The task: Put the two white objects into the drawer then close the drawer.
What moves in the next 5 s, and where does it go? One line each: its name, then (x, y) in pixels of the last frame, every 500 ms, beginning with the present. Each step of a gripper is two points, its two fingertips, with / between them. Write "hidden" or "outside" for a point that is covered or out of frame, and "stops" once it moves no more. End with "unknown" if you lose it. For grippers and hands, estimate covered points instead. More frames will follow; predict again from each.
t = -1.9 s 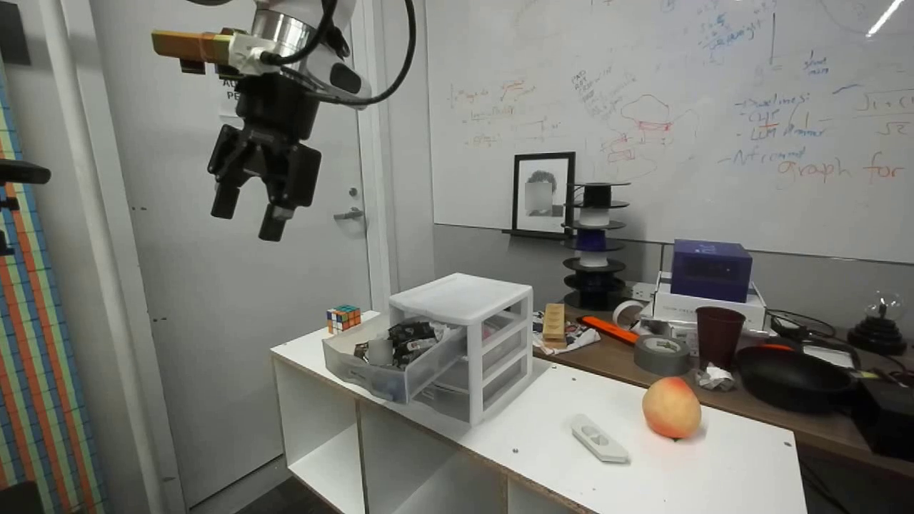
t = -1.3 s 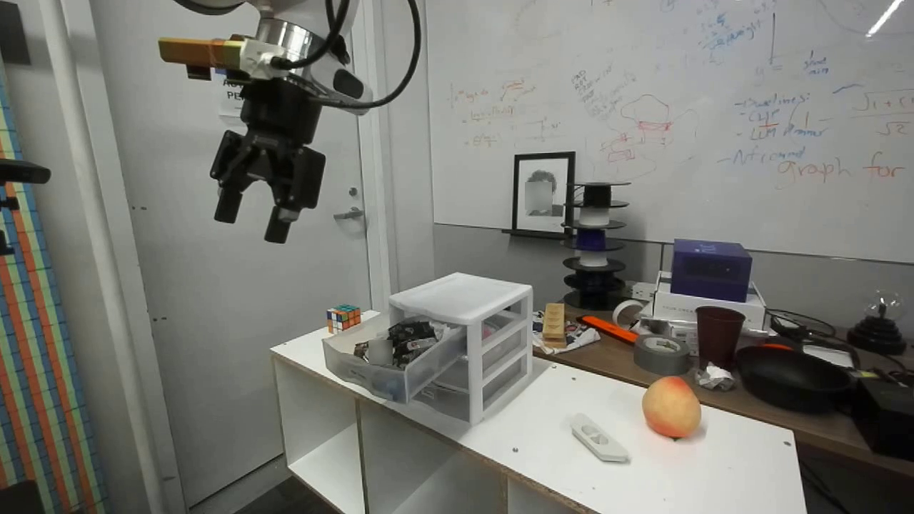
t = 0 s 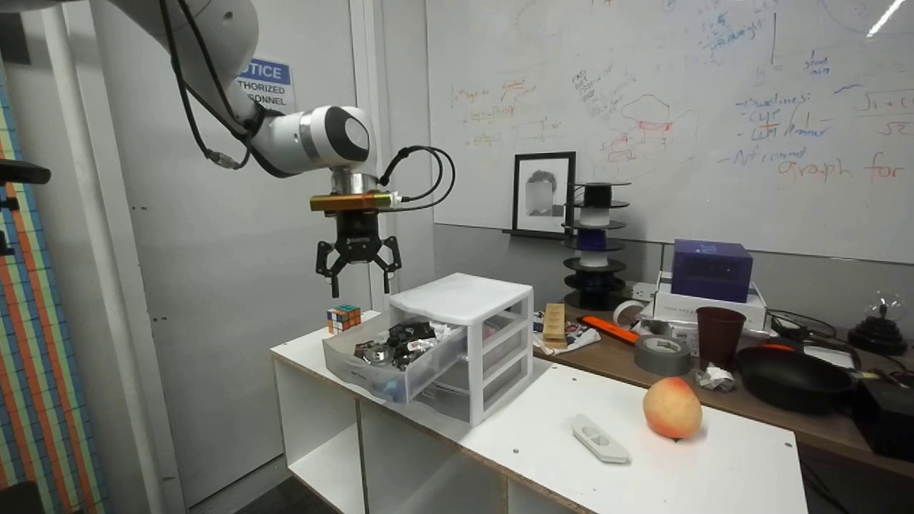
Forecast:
crumpled white plastic wrapper: hidden hidden hidden hidden hidden (378, 296) (363, 250) (356, 225) (366, 270) (377, 325) (383, 352)
gripper: (386, 293)/(339, 298) (389, 310)/(347, 315) (387, 336)/(347, 341) (393, 354)/(366, 358) (381, 352)/(377, 353) (385, 331)/(381, 332) (371, 250)/(366, 250) (367, 228)/(362, 229) (372, 280)/(367, 280) (380, 342)/(373, 342) (399, 357)/(371, 359)

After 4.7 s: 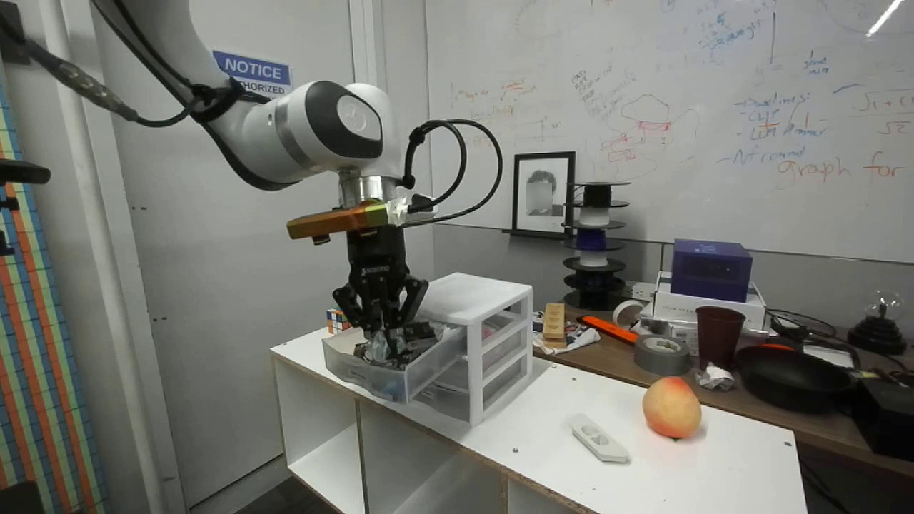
gripper: (392, 358)/(382, 359) (397, 327)/(355, 330) (449, 236)/(397, 230) (536, 317)/(482, 278) (574, 396)/(532, 342) (542, 348)/(534, 315) (530, 335)/(511, 309) (554, 347)/(509, 321) (552, 352)/(504, 325) (596, 363)/(536, 340) (635, 422)/(567, 400)

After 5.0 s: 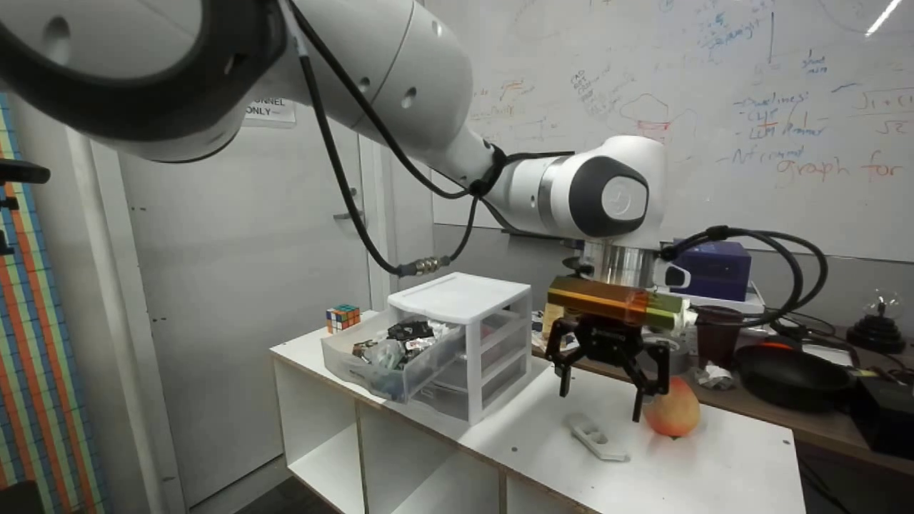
flat white plastic piece: (600, 438) (600, 438) (600, 438) (600, 438) (600, 438) (600, 441) (600, 437) (580, 404) (539, 342) (482, 302) (419, 314)
gripper: (635, 422)/(567, 400) (635, 425)/(572, 413) (638, 422)/(575, 414) (622, 434)/(561, 427) (627, 453)/(565, 448) (616, 458)/(577, 455) (611, 455)/(584, 453) (618, 431)/(588, 425) (591, 356)/(561, 350) (496, 311)/(470, 309) (428, 324)/(402, 321)

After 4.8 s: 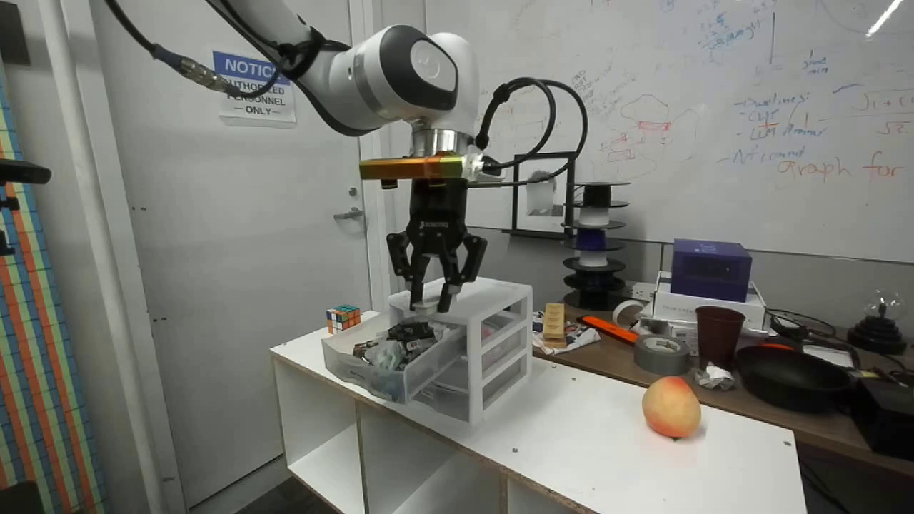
crumpled white plastic wrapper: (384, 356) (384, 356) (384, 356) (383, 357) (383, 357) (383, 357) (383, 357) (383, 357) (383, 357) (385, 355) (405, 345)
flat white plastic piece: (430, 303) (402, 332) (401, 335) (403, 335) (406, 336) (409, 336) (410, 336) (410, 336) (410, 336) (412, 334) hidden
translucent plastic drawer: (394, 356) (394, 356) (394, 356) (394, 356) (394, 356) (394, 356) (394, 356) (394, 356) (394, 356) (396, 354) (417, 340)
gripper: (446, 314)/(421, 312) (415, 344)/(388, 341) (409, 353)/(382, 350) (412, 345)/(387, 343) (422, 343)/(378, 338) (433, 316)/(380, 308) (385, 326)/(341, 313) (339, 378)/(292, 362) (354, 411)/(304, 396) (353, 407)/(332, 400) (379, 375)/(375, 374)

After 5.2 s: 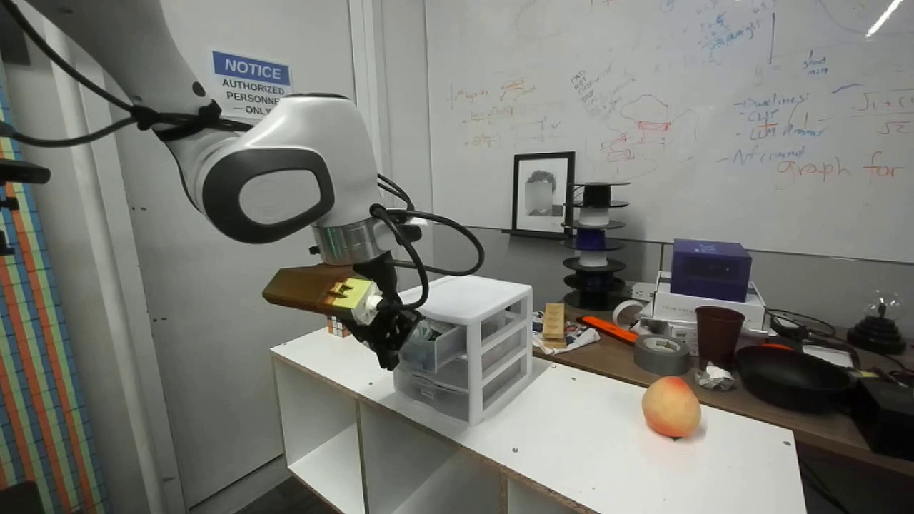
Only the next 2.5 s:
translucent plastic drawer: (428, 333) (455, 321) stops
gripper: (391, 367)/(386, 366) (426, 353)/(421, 352) (430, 355)/(426, 354) (432, 392)/(426, 390) (364, 343)/(359, 342) (339, 282)/(333, 279)

